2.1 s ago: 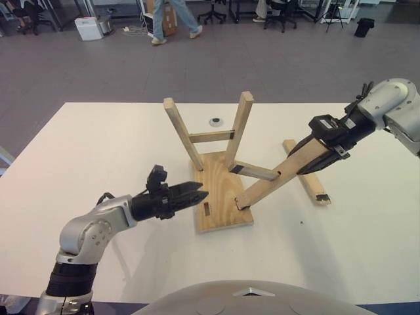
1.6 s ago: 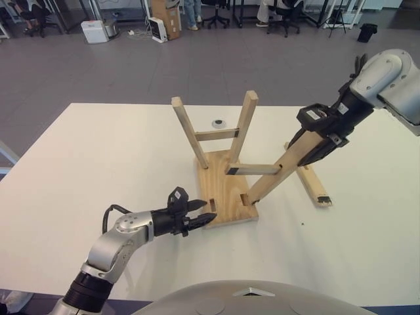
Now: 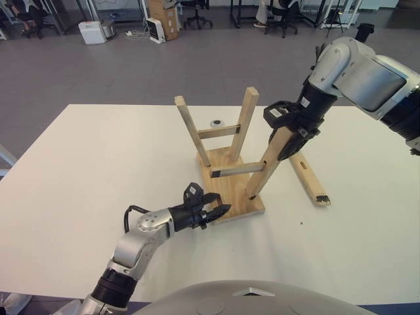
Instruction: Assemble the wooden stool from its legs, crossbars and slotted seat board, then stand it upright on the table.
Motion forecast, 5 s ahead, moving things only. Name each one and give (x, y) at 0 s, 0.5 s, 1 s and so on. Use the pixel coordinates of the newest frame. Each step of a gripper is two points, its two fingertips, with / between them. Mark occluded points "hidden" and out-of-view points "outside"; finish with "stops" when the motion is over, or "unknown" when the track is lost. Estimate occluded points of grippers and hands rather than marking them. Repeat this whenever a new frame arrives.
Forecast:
wooden stool leg: (306, 173) (305, 171) (306, 171) (306, 171) (306, 171) (319, 72) (268, 64) (247, 70) (222, 48) (168, 135) (184, 163)
wooden crossbar: (238, 170) (229, 174) stops
left gripper: (231, 206)/(220, 195) (227, 201)/(216, 192) (226, 202)/(217, 193) (222, 205)/(211, 195) (222, 205)/(211, 195) (155, 98)/(144, 91) (213, 16)/(200, 15) (217, 1)/(203, 2) (177, 9)/(166, 8) (166, 124)/(161, 111) (184, 156)/(180, 141)
right gripper: (278, 160)/(269, 142) (263, 171)/(254, 152) (318, 83)/(329, 71) (301, 179)/(317, 180) (303, 186)/(318, 183) (314, 104)/(334, 102) (272, 96)/(289, 85) (265, 109)/(278, 94) (302, 50)/(311, 47) (287, 171)/(303, 168) (259, 183)/(270, 174)

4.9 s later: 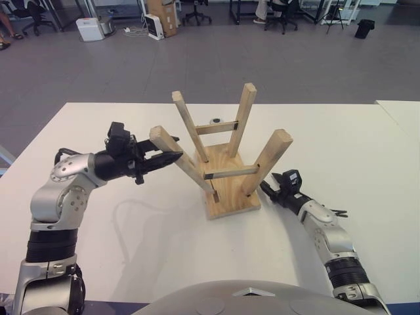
slotted wooden seat board: (227, 179) (226, 179) (227, 180) (227, 178) (227, 177) (228, 179) (226, 180) (226, 181) (225, 180) (209, 180) (199, 180)
wooden stool leg: (266, 163) (264, 164) (265, 163) (265, 158) (266, 156) (272, 161) (265, 166) (263, 169) (263, 170) (229, 176) (208, 180)
wooden stool leg: (183, 161) (188, 171) (196, 172) (203, 172) (206, 172) (209, 171) (196, 172) (193, 176) (193, 176) (166, 165) (150, 158)
wooden stool leg: (190, 127) (190, 127) (188, 129) (187, 130) (187, 131) (190, 127) (190, 127) (191, 128) (189, 127) (187, 122) (187, 119)
wooden stool leg: (241, 120) (241, 121) (238, 121) (235, 119) (234, 118) (240, 120) (243, 122) (242, 124) (241, 122) (237, 127) (236, 131)
wooden crossbar: (231, 173) (229, 173) (231, 171) (234, 167) (237, 167) (241, 171) (231, 174) (228, 178) (227, 178) (198, 175) (179, 173)
left gripper: (183, 154)/(179, 138) (188, 164)/(185, 150) (201, 168)/(195, 152) (210, 169)/(203, 153) (214, 168)/(206, 153) (218, 168)/(212, 151) (214, 127)/(201, 98) (217, 121)/(196, 99) (158, 89)/(138, 85) (136, 133)/(117, 132) (157, 204)/(145, 190)
right gripper: (260, 182)/(272, 173) (253, 187)/(265, 175) (253, 187)/(265, 175) (286, 121)/(307, 109) (252, 125)/(269, 107) (228, 104)/(248, 81) (246, 54)/(275, 33) (256, 92)/(280, 82) (272, 156)/(291, 149) (262, 184)/(275, 174) (246, 140)/(256, 130)

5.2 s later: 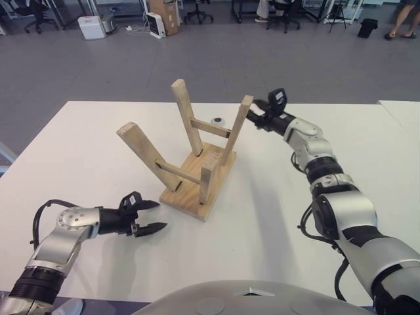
slotted wooden seat board: (199, 180) (210, 182) (220, 184) (229, 186) (232, 188) (235, 190) (236, 189) (237, 147) (242, 100) (241, 85) (238, 84)
wooden stool leg: (208, 180) (201, 176) (194, 172) (188, 167) (192, 158) (196, 149) (197, 138) (197, 118) (206, 103) stops
wooden stool leg: (150, 157) (168, 148) (186, 138) (201, 132) (202, 144) (202, 155) (202, 166) (196, 161) (201, 142) (206, 132) (204, 130)
wooden stool leg: (188, 119) (214, 124) (241, 130) (262, 136) (259, 147) (256, 158) (255, 168) (262, 169) (268, 148) (266, 134) (262, 134)
wooden stool leg: (236, 131) (248, 147) (261, 163) (270, 173) (268, 161) (267, 149) (264, 136) (266, 120) (265, 106) (260, 101) (259, 104)
wooden crossbar: (180, 173) (186, 164) (192, 156) (198, 149) (199, 151) (200, 152) (200, 152) (197, 139) (203, 121) (207, 115) (206, 114)
wooden crossbar: (211, 129) (229, 137) (248, 145) (262, 152) (261, 153) (259, 154) (258, 153) (264, 144) (266, 126) (263, 117) (260, 118)
left gripper: (167, 224)/(160, 204) (173, 214)/(165, 194) (179, 203)/(170, 185) (184, 196)/(175, 178) (190, 199)/(181, 182) (196, 203)/(187, 187) (198, 203)/(190, 189) (188, 159)/(181, 153) (195, 104)/(190, 107) (185, 93)/(178, 100) (155, 106)/(145, 115)
right gripper: (243, 110)/(253, 100) (254, 143)/(265, 134) (264, 176)/(278, 167) (272, 202)/(287, 193) (272, 203)/(285, 193) (271, 203)/(283, 192) (272, 201)/(281, 189) (290, 169)/(297, 165) (298, 117)/(299, 125) (303, 102)/(302, 112) (313, 114)/(316, 119)

